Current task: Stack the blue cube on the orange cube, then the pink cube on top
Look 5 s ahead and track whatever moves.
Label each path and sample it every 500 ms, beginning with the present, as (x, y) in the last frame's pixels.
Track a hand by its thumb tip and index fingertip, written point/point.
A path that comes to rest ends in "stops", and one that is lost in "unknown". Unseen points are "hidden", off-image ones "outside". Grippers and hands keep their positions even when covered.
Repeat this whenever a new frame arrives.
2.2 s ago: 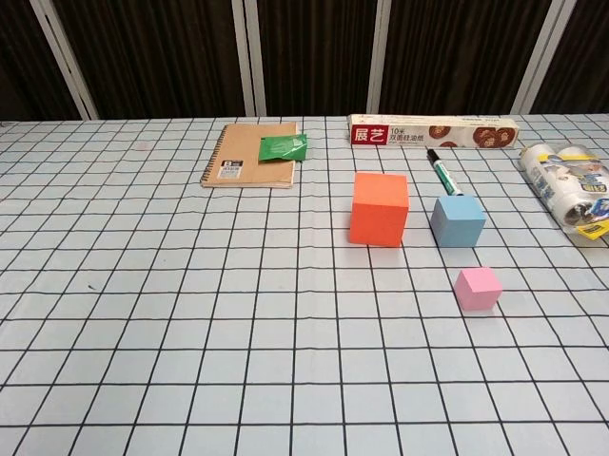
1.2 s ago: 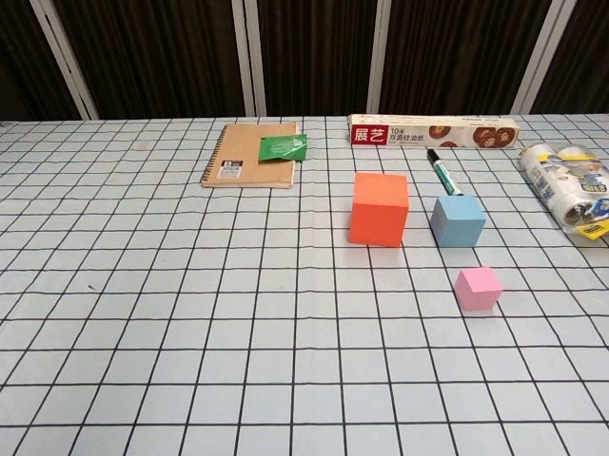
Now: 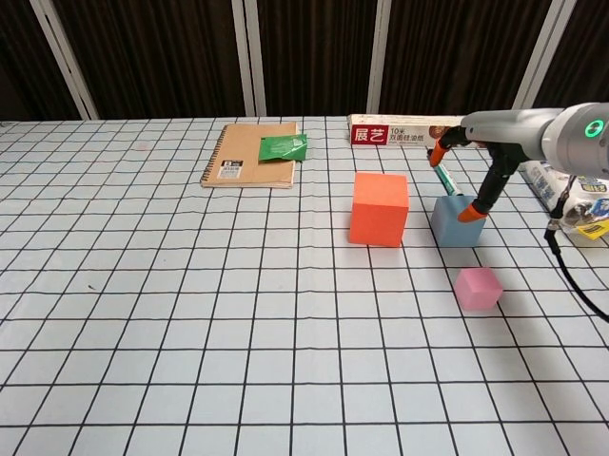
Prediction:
blue cube: (458, 221) (458, 221) (458, 221) (468, 204) (475, 158) (424, 147) (369, 161) (364, 163) (364, 165) (371, 167) (376, 168)
robot hand with orange fingertips: (461, 219)/(433, 163) (462, 230)/(441, 186) (460, 229)/(448, 196) (467, 210)/(458, 180) (471, 165)/(461, 132) (416, 152)/(410, 120) (360, 165)/(358, 133) (355, 167)/(353, 135) (356, 168)/(354, 137) (363, 169)/(360, 139) (369, 171)/(367, 141)

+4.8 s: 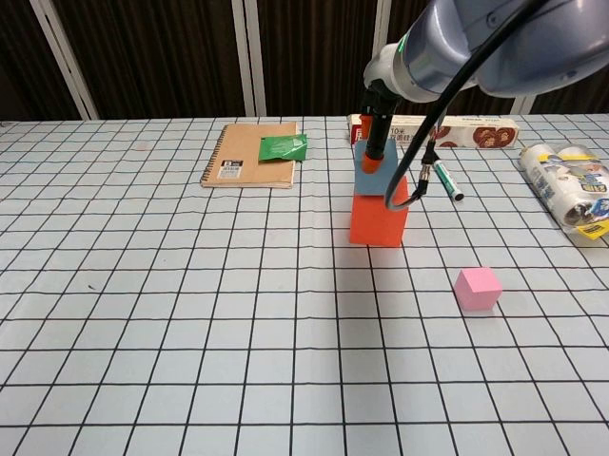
robot hand with orange fingertips: (368, 170)/(366, 141) (369, 172)/(367, 142) (368, 172)/(367, 142) (370, 170)/(367, 141) (372, 170)/(368, 143) (374, 169)/(369, 144) (380, 176)/(370, 141) (380, 184)/(364, 116) (434, 171)/(409, 98) (592, 166)/(549, 79) (607, 271)/(572, 197)

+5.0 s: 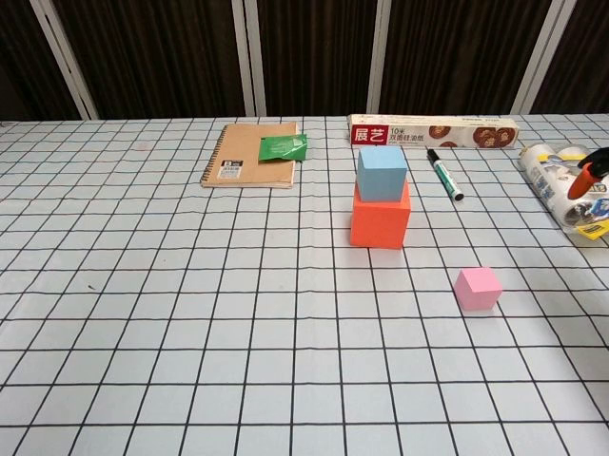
pink cube: (478, 289) (478, 289) (478, 289) (478, 289) (478, 289) (478, 289) (477, 289) (480, 282) (506, 233) (510, 158) (423, 132)
robot hand with orange fingertips: (607, 271)/(572, 197) (562, 306)/(522, 232) (531, 321)/(495, 252) (503, 319)/(473, 261) (494, 318)/(466, 264) (485, 310)/(466, 267) (481, 302)/(469, 269) (483, 291)/(473, 263) (508, 242)/(500, 213) (507, 164)/(502, 138) (420, 136)/(416, 112)

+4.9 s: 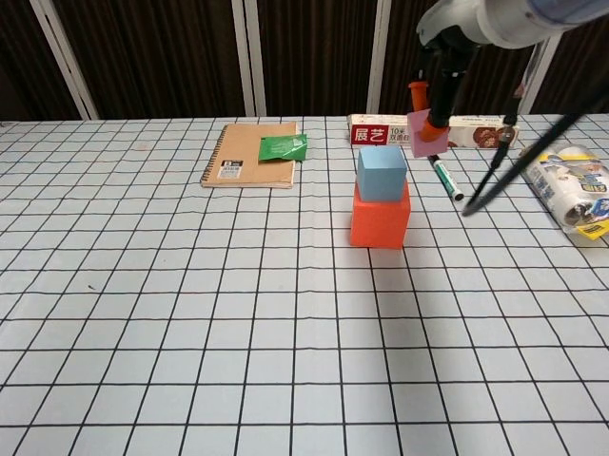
pink cube: (428, 132) (403, 130) (381, 136) (373, 139) (375, 140) (379, 142) stops
robot hand with orange fingertips: (424, 137)/(421, 112) (401, 133)/(398, 110) (376, 138)/(372, 115) (368, 140)/(365, 118) (372, 142)/(368, 120) (375, 145)/(371, 122) (377, 146)/(369, 114) (396, 152)/(376, 102) (478, 144)/(443, 75) (587, 180)/(551, 90) outside

